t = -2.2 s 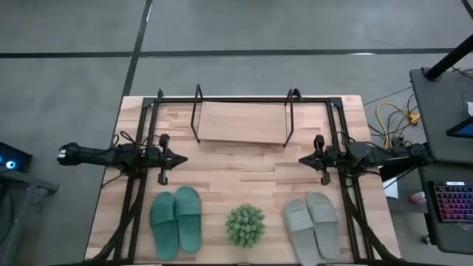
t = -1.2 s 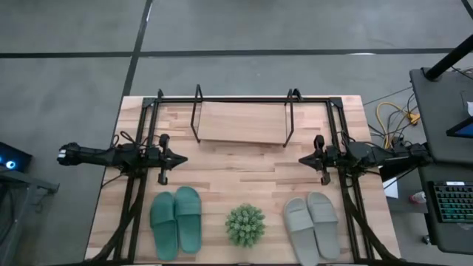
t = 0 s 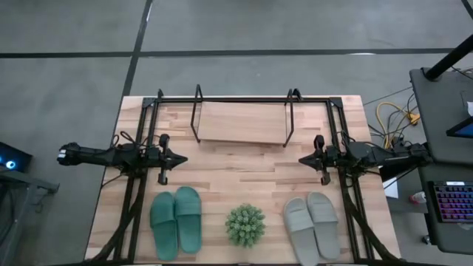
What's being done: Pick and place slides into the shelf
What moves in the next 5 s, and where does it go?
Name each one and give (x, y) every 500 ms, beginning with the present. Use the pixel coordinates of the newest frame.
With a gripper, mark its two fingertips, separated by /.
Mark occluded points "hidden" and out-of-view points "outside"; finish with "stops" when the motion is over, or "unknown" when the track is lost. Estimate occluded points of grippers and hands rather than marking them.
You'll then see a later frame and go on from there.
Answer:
robot's left gripper: (188, 161)/(188, 161) (188, 161)/(188, 161) (188, 161)/(188, 161) (188, 161)/(188, 161) (189, 160)/(189, 160) (188, 159)/(188, 159) (188, 158)/(188, 158) (187, 155)/(187, 155) (186, 154)/(186, 154) (189, 147)/(189, 147) (207, 151)/(207, 151)
robot's right gripper: (298, 160)/(298, 160) (298, 160)/(298, 160) (298, 160)/(298, 160) (298, 160)/(298, 160) (299, 160)/(299, 160) (299, 160)/(299, 160) (299, 158)/(299, 158) (300, 148)/(300, 148) (305, 141)/(305, 141) (307, 137)/(307, 137) (289, 145)/(289, 145)

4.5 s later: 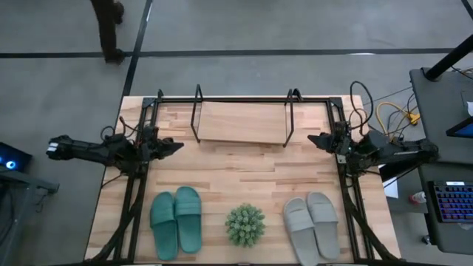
robot's left gripper: (189, 147)/(189, 147) (207, 151)/(207, 151) (219, 185)/(219, 185) (221, 192)/(221, 192) (225, 190)/(225, 190) (225, 185)/(225, 185) (225, 189)/(225, 189) stops
robot's right gripper: (307, 137)/(307, 137) (289, 145)/(289, 145) (281, 162)/(281, 162) (279, 182)/(279, 182) (284, 181)/(285, 177) (292, 195)/(293, 189) (297, 216)/(300, 204) (302, 235)/(304, 218) (304, 243)/(306, 227) (300, 241)/(301, 226) (298, 236)/(299, 222)

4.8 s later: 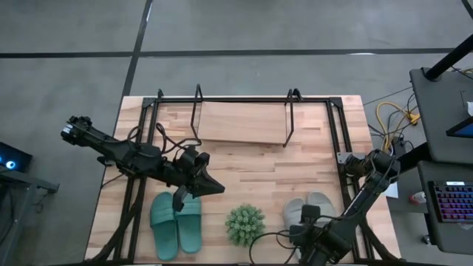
gray slide sandal: (302, 231) (302, 231) (302, 231) (302, 231) (302, 231) (302, 231) (302, 229) (297, 220) (289, 207) (284, 182) (276, 159)
robot's left gripper: (224, 190)/(224, 190) (225, 188)/(225, 188) (223, 187)/(223, 187) (223, 187)/(223, 187) (224, 185)/(224, 185) (224, 184)/(224, 184) (225, 177)/(225, 177) (226, 171)/(226, 171) (226, 169)/(226, 169) (215, 159)/(215, 159) (211, 158)/(211, 158)
robot's right gripper: (299, 239)/(300, 224) (298, 234)/(300, 220) (299, 233)/(300, 219) (299, 228)/(301, 215) (298, 224)/(300, 216) (299, 220)/(299, 220) (301, 215)/(301, 214) (300, 207)/(300, 207) (290, 190)/(290, 190) (285, 165)/(285, 165) (277, 143)/(277, 142)

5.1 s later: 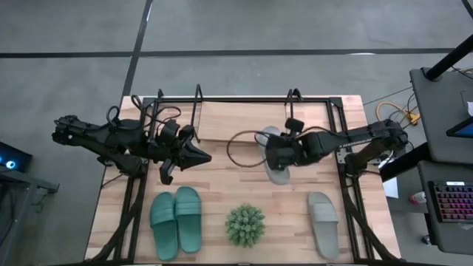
gray slide sandal: (274, 155) (268, 139) (260, 129) (251, 120) (247, 117) (248, 116) (249, 118) (250, 120) stops
robot's right gripper: (276, 138)/(276, 138) (269, 123)/(269, 123) (266, 113)/(266, 113) (254, 104)/(254, 104) (251, 100)/(251, 100) (251, 100)/(251, 100) (252, 102)/(252, 102) (252, 105)/(252, 104) (252, 105)/(252, 105) (254, 111)/(254, 111) (252, 110)/(252, 109)

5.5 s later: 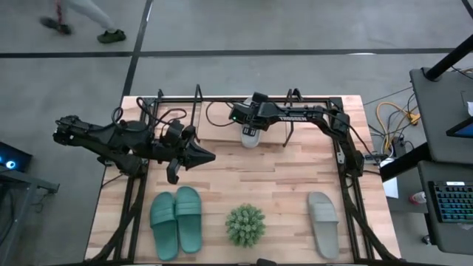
gray slide sandal: (251, 122) (251, 125) (251, 125) (248, 120) (247, 117) (248, 117) (248, 117) (250, 116) (255, 113) (258, 112) (259, 112)
robot's right gripper: (252, 114)/(253, 109) (249, 119)/(251, 113) (251, 118)/(253, 112) (254, 110)/(256, 104) (254, 117)/(256, 112) (255, 114)/(256, 113) (255, 114)/(255, 114) (254, 114)/(255, 111) (256, 110)/(258, 105) (255, 108)/(257, 103) (258, 102)/(260, 97)

